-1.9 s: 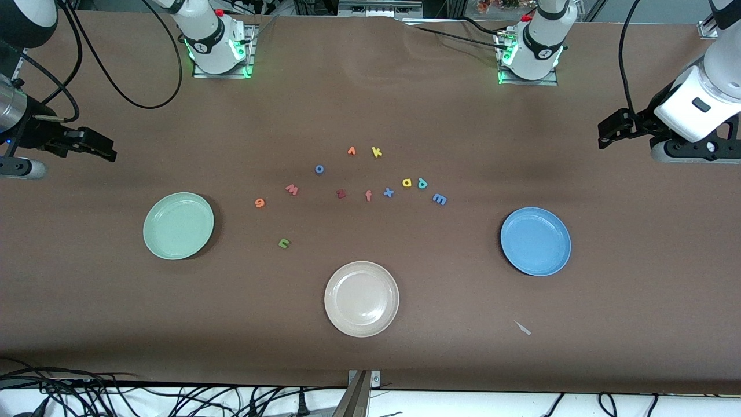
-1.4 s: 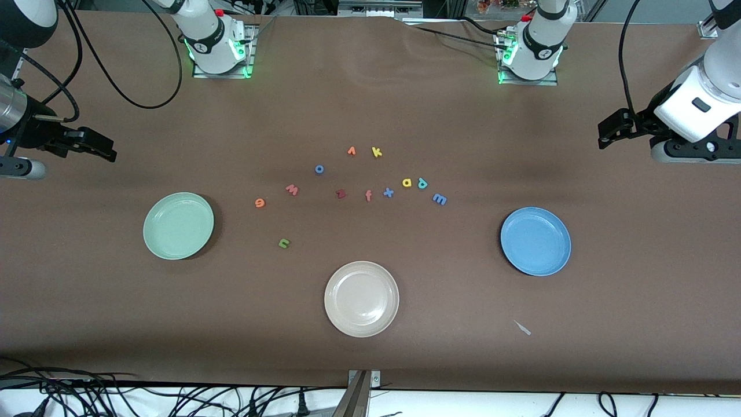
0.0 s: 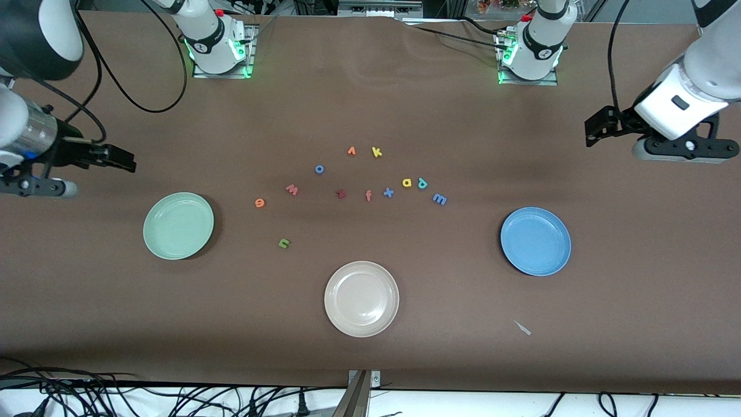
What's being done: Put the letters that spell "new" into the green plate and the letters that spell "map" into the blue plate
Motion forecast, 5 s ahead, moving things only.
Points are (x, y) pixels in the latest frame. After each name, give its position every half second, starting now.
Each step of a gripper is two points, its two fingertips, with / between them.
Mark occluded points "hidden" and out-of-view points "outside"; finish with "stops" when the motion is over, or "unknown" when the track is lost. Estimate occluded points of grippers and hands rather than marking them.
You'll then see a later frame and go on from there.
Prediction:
robot's left gripper: (588, 142)/(635, 144) (565, 152)/(609, 156) (537, 176)/(575, 166) (482, 191)/(512, 170) (438, 204)/(460, 181) (433, 206)/(448, 185) (433, 204)/(443, 190) (432, 207)/(441, 193) (433, 205)/(437, 199) (454, 203)/(459, 196) (502, 215)/(510, 210)
robot's right gripper: (91, 165)/(132, 168) (140, 192)/(178, 193) (200, 210)/(234, 211) (231, 207)/(261, 208) (244, 204)/(272, 204) (249, 205)/(272, 205) (255, 206)/(267, 206) (257, 206)/(265, 206) (222, 210)/(232, 211) (175, 216)/(185, 216) (170, 220)/(194, 221)

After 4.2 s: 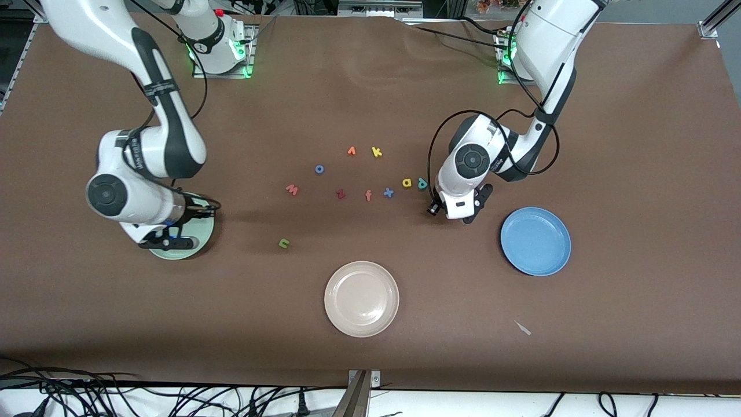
robot's left gripper: (436, 204)/(440, 198) (473, 206)/(480, 200) (515, 218)/(523, 214) (521, 227)/(529, 224) (518, 236)/(538, 228) (465, 215)/(492, 197) (417, 193)/(437, 173) (416, 188)/(428, 175) (416, 188)/(425, 178) (418, 186)/(424, 180) (453, 197)/(461, 190)
robot's right gripper: (198, 214)/(208, 214) (173, 218)/(186, 219) (182, 219)/(214, 223) (214, 223)/(243, 232) (249, 234)/(275, 248) (264, 240)/(289, 254) (272, 241)/(291, 251) (279, 242)/(290, 248) (282, 244)/(289, 248) (245, 234)/(254, 236) (197, 215)/(206, 216)

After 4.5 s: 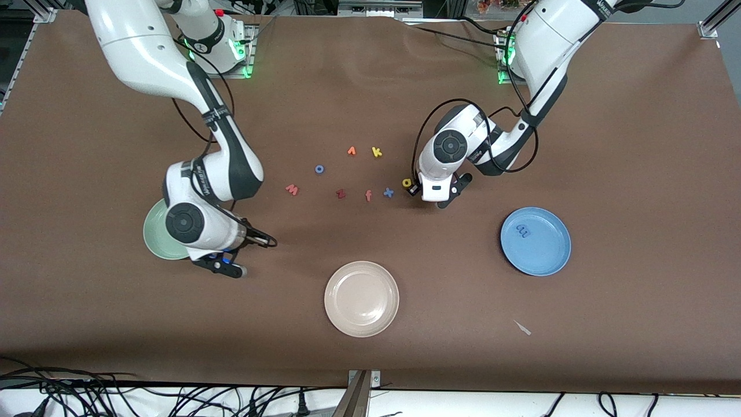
robot's left gripper: (418, 186)/(423, 180) (449, 194)/(456, 188) (503, 221)/(512, 217) (544, 235)/(552, 232) (537, 232)/(559, 224) (485, 211)/(513, 196) (411, 186)/(432, 168) (404, 191)/(417, 174) (401, 192)/(411, 173) (401, 191)/(410, 175) (402, 188)/(407, 180)
robot's right gripper: (251, 235)/(259, 238) (203, 216)/(212, 217) (171, 213)/(189, 214) (204, 208)/(235, 205) (253, 201)/(282, 191) (270, 197)/(294, 180) (282, 192)/(297, 177) (285, 196)/(298, 182) (288, 195)/(293, 189) (251, 206)/(258, 201) (187, 207)/(196, 203)

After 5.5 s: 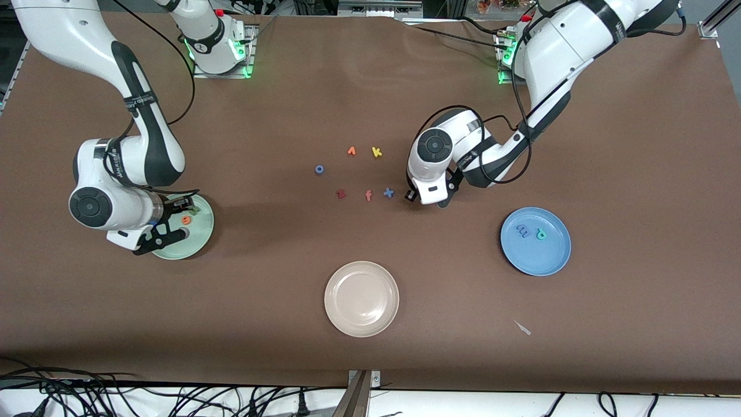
robot's left gripper: (415, 190)/(419, 182) (446, 199)/(453, 191) (494, 217)/(504, 210) (545, 246)/(555, 242) (533, 258)/(549, 253) (536, 253)/(569, 245) (569, 210)/(611, 209) (609, 184)/(656, 185) (612, 155)/(657, 158) (612, 137)/(658, 140) (603, 134)/(650, 139)
robot's right gripper: (169, 213)/(187, 207) (171, 207)/(203, 199) (158, 191)/(194, 184) (109, 155)/(153, 150) (69, 146)/(114, 145) (59, 137)/(105, 138) (65, 137)/(110, 138) stops

